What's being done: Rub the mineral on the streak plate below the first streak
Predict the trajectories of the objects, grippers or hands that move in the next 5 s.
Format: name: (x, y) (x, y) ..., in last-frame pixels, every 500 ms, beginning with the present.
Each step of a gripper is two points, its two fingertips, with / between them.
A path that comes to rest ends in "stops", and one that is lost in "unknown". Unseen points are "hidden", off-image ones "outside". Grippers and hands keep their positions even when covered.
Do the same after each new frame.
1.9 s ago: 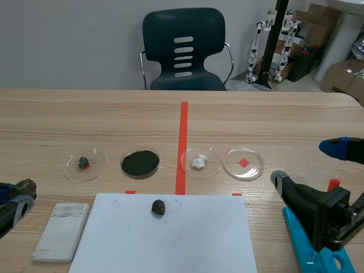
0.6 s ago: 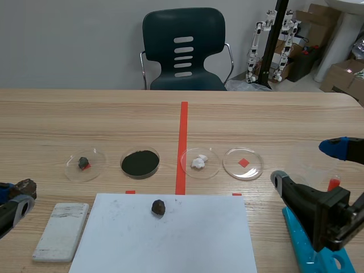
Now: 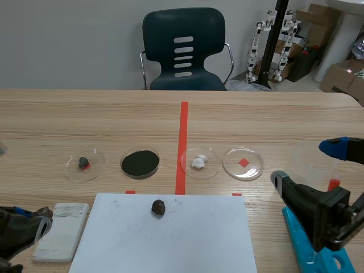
left gripper: (37, 218)/(48, 221) (30, 232)/(40, 235) (41, 222)/(51, 225) (42, 228)/(52, 231) (43, 234)/(53, 237) (49, 235)/(59, 239) (56, 231)/(67, 234) (38, 232)/(49, 235) (51, 231)/(61, 234) (47, 233)/(57, 236) (63, 237)/(73, 240)

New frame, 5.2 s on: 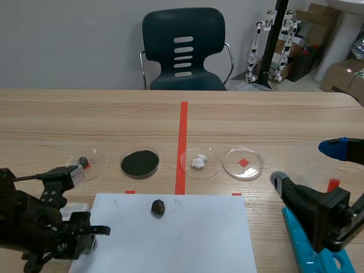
left gripper: (81, 238)/(92, 242) (74, 241)/(84, 245) (71, 241)/(81, 245) (61, 240)/(71, 243) (40, 234)/(50, 237) (45, 235)/(55, 238) (55, 236)/(65, 240) (43, 236)/(53, 239) (52, 236)/(63, 239) (39, 237)/(50, 240) (45, 237)/(55, 240)

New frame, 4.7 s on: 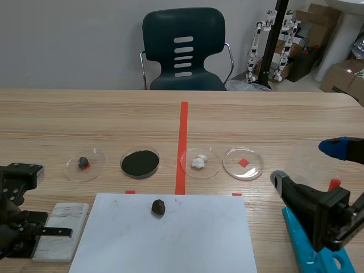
dark brown mineral: hidden hidden hidden hidden hidden hidden hidden (99, 175) (143, 180) (141, 179) (139, 179)
left gripper: (21, 237)/(31, 239) (61, 237)/(71, 241) (62, 237)/(73, 241) (46, 236)/(56, 239) (19, 236)/(29, 238) (18, 229)/(28, 231) (36, 200)/(48, 201) (93, 178)/(107, 185) (136, 181)/(150, 193) (134, 180)/(148, 192) (132, 180)/(146, 191)

